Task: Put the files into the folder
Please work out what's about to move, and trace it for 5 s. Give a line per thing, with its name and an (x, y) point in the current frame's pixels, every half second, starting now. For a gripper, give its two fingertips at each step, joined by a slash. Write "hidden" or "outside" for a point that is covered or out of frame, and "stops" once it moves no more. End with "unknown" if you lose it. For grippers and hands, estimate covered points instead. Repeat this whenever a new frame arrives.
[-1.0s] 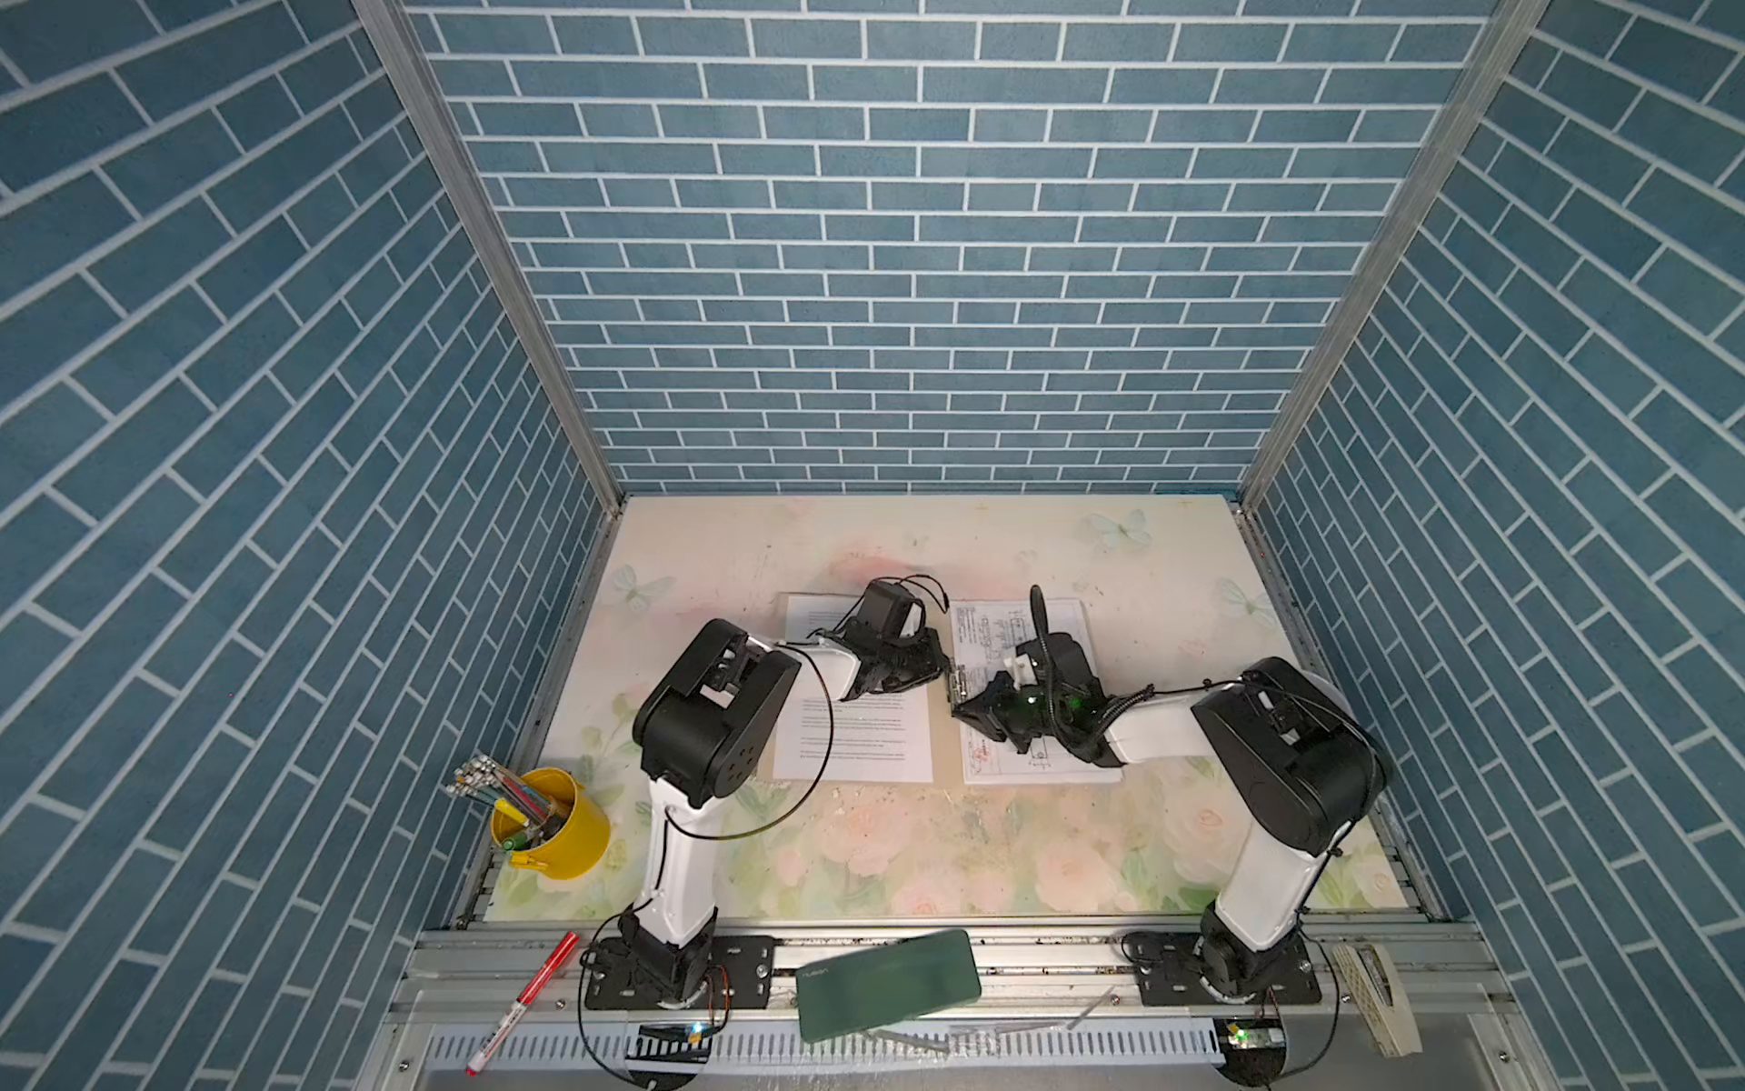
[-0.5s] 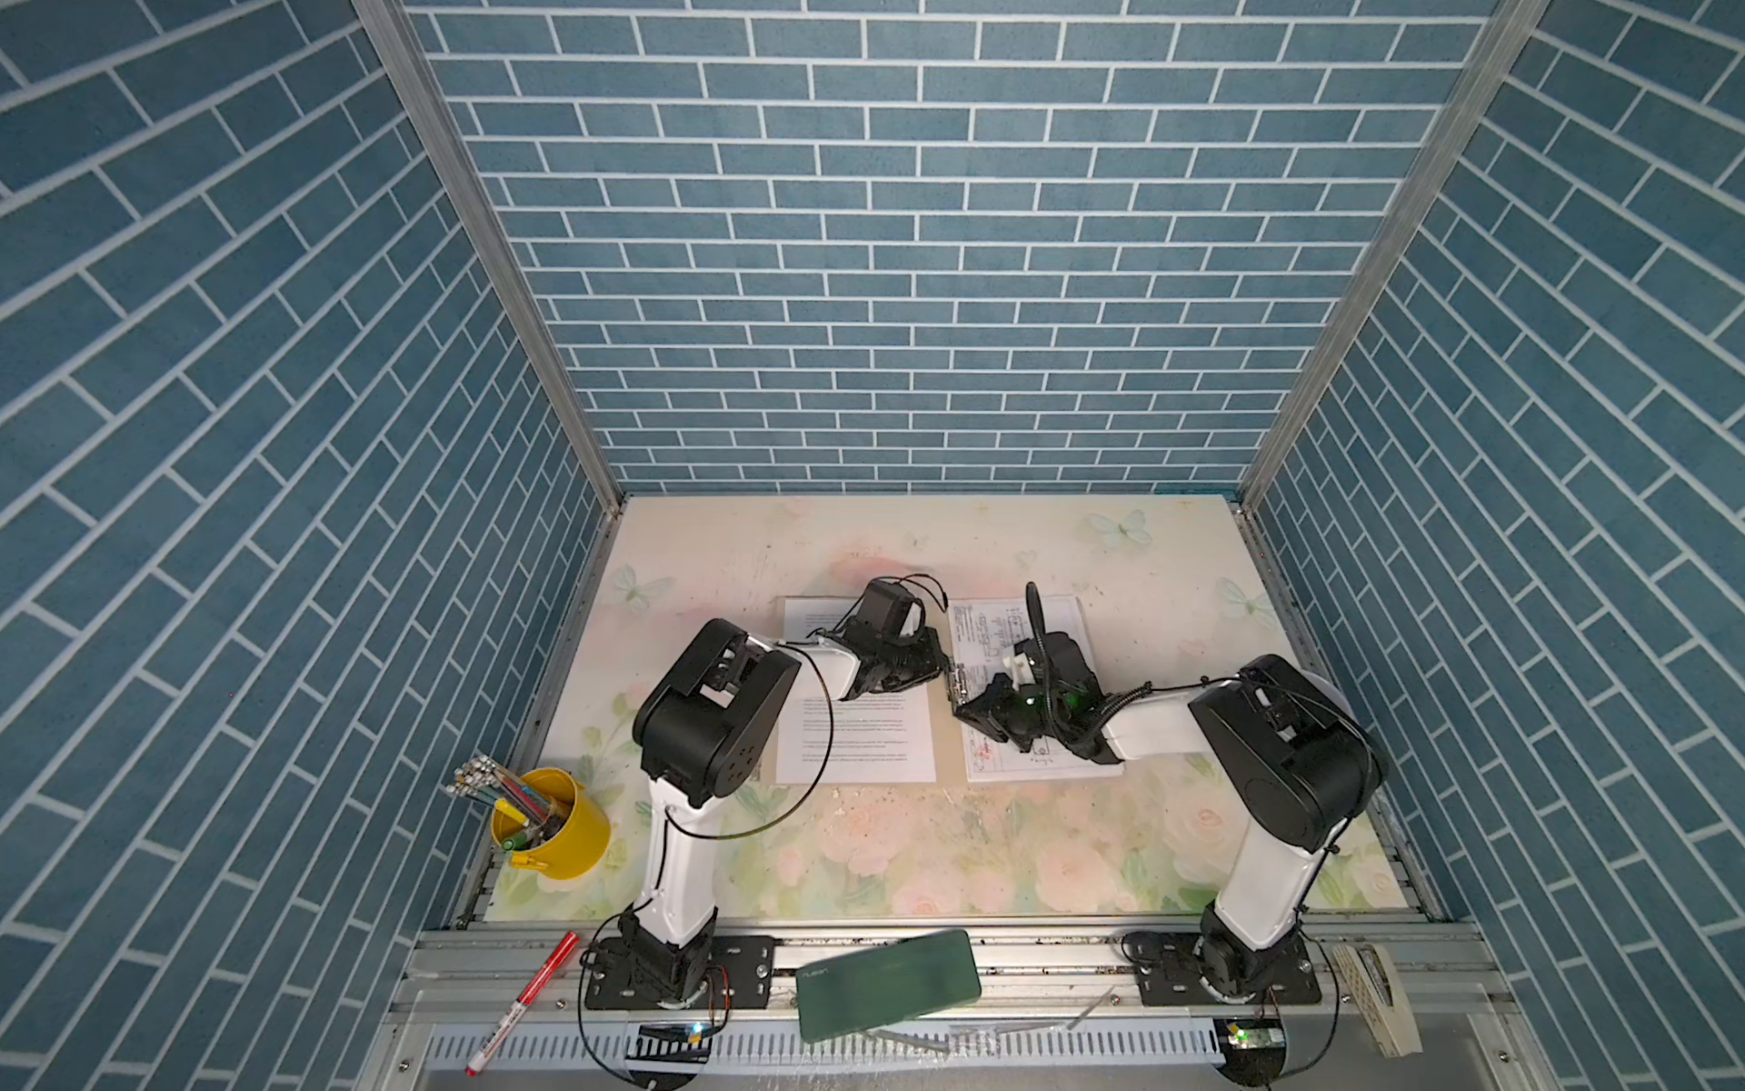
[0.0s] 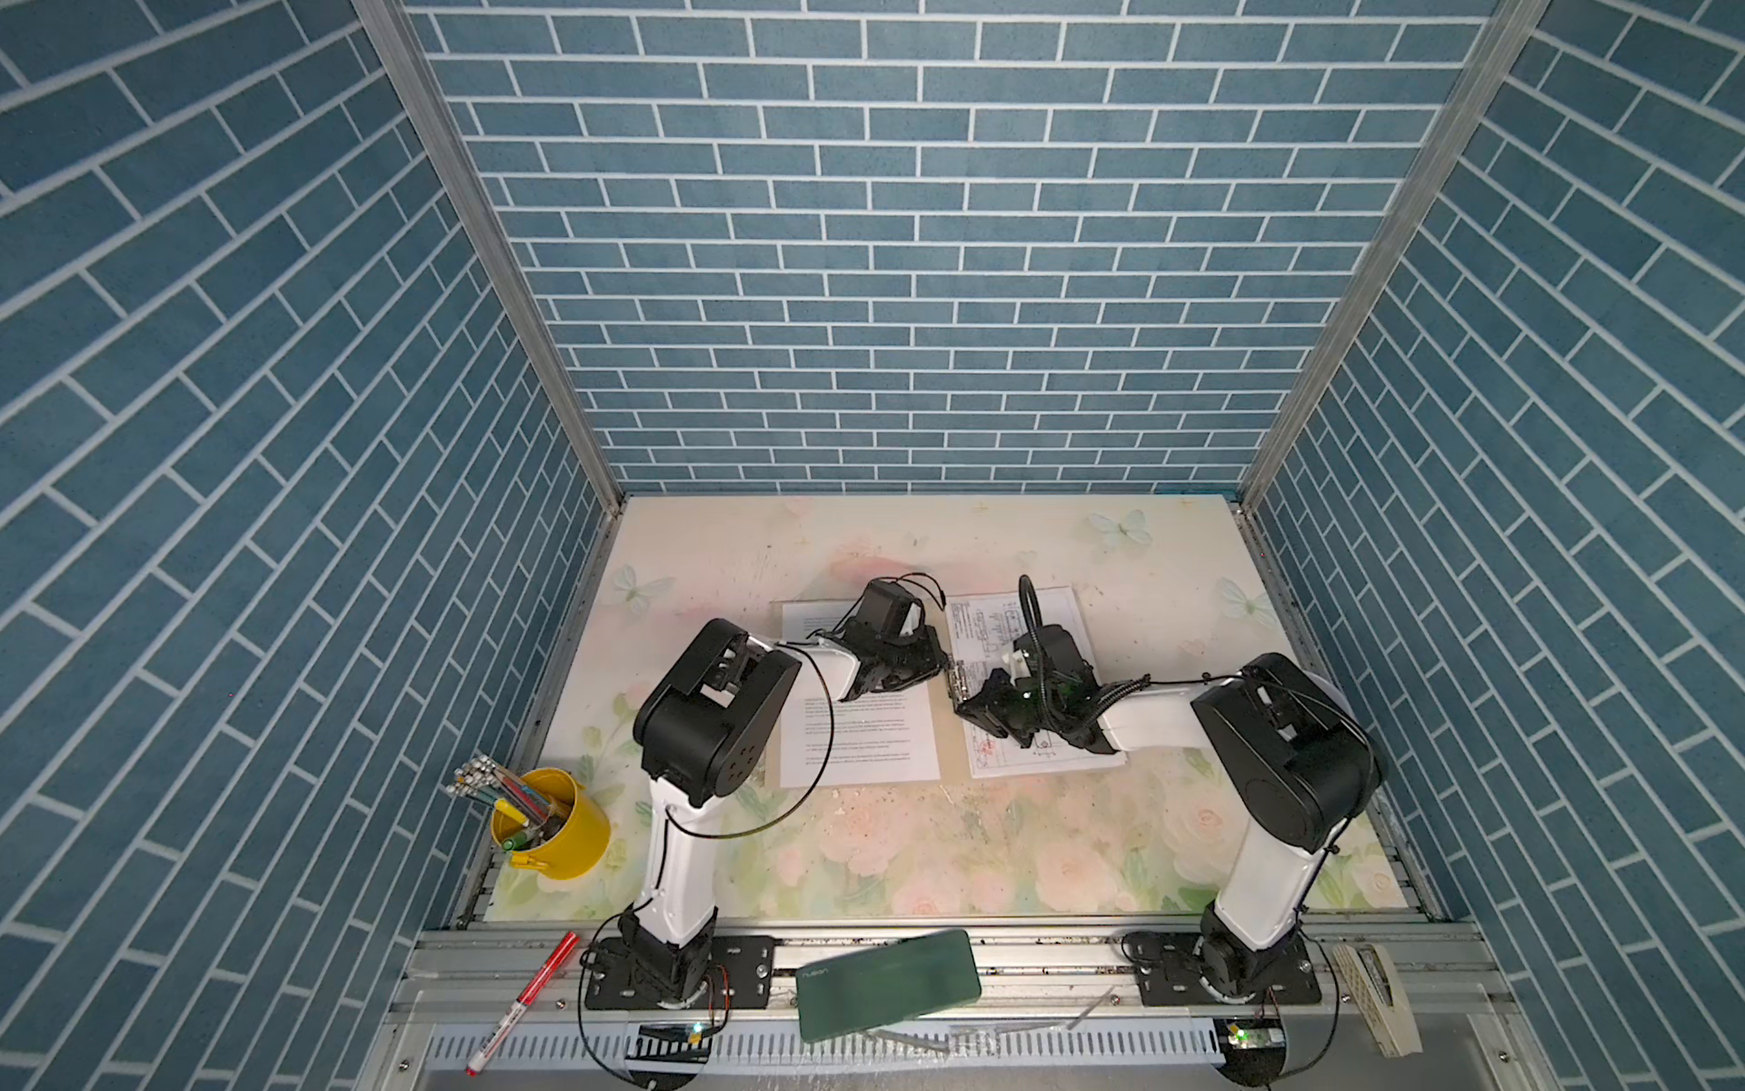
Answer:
robot's left gripper: (944, 661)/(947, 660) (944, 661)/(947, 660) (944, 662)/(948, 660) (944, 662)/(959, 656) (921, 661)/(963, 651) (861, 672)/(920, 662) (747, 724)/(812, 703) (759, 734)/(818, 714) (781, 731)/(835, 710) (786, 724)/(834, 696) (800, 689)/(838, 659)
robot's right gripper: (964, 714)/(964, 714) (959, 709)/(959, 709) (964, 708)/(968, 713) (965, 691)/(981, 706) (1011, 657)/(1046, 677) (1078, 645)/(1125, 670) (1083, 652)/(1126, 678) (1078, 654)/(1118, 678) (1073, 655)/(1108, 677) stops

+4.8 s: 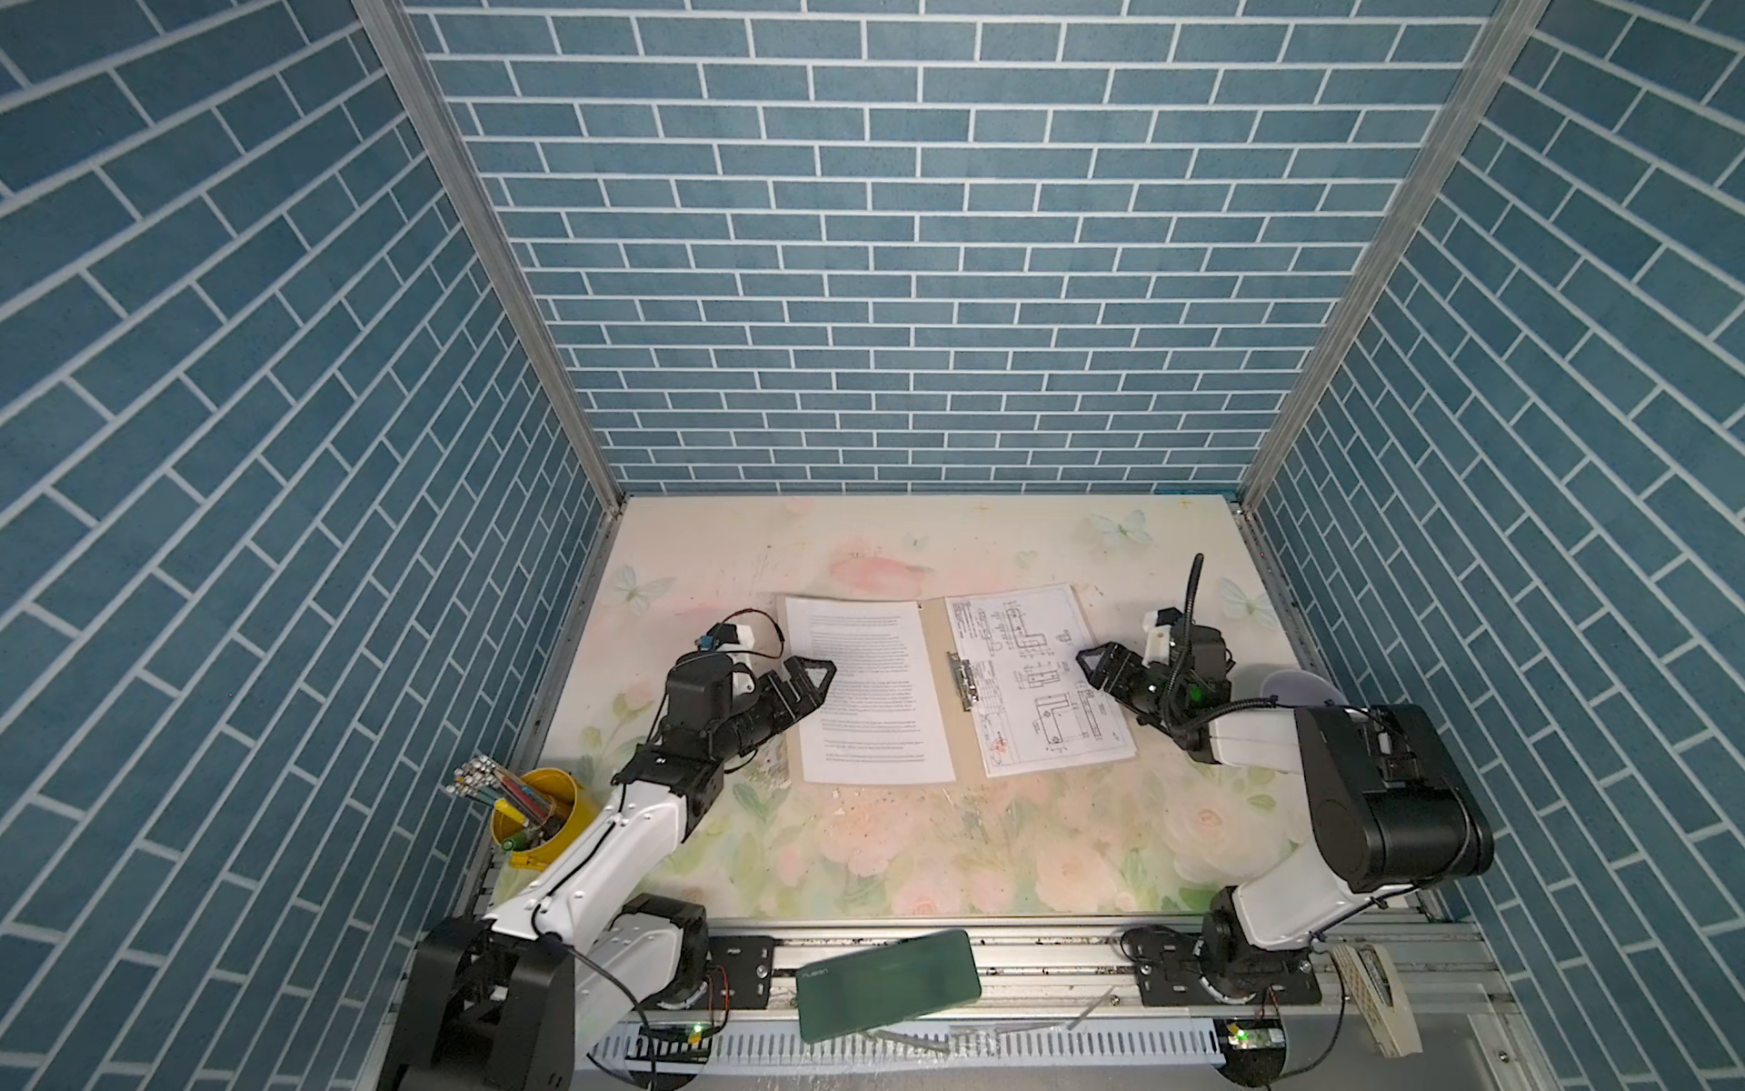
white sheet with printed text: (870, 693) (864, 668) (907, 647) hidden hidden hidden hidden hidden hidden hidden hidden
white sheet with technical drawing: (1039, 682) (1025, 682) (1002, 682) hidden hidden hidden hidden hidden hidden hidden hidden
robot's left gripper: (793, 697)/(835, 668) (812, 662)/(849, 635) (886, 624)/(931, 608) (966, 621)/(1019, 611) (979, 626)/(1033, 615) (873, 654)/(930, 642) (879, 685)/(932, 673) (862, 690)/(918, 674) (773, 691)/(833, 670) (710, 683)/(779, 670) (658, 667)/(731, 657)
robot's right gripper: (1078, 657)/(1109, 678) (1069, 660)/(1097, 681) (1040, 666)/(1067, 685) (1065, 675)/(1099, 700) (1082, 692)/(1119, 719) (1053, 670)/(1080, 695) (1023, 634)/(1047, 658) (1030, 618)/(1062, 646) (1157, 642)/(1225, 660) (1183, 666)/(1250, 685) (1170, 643)/(1234, 656)

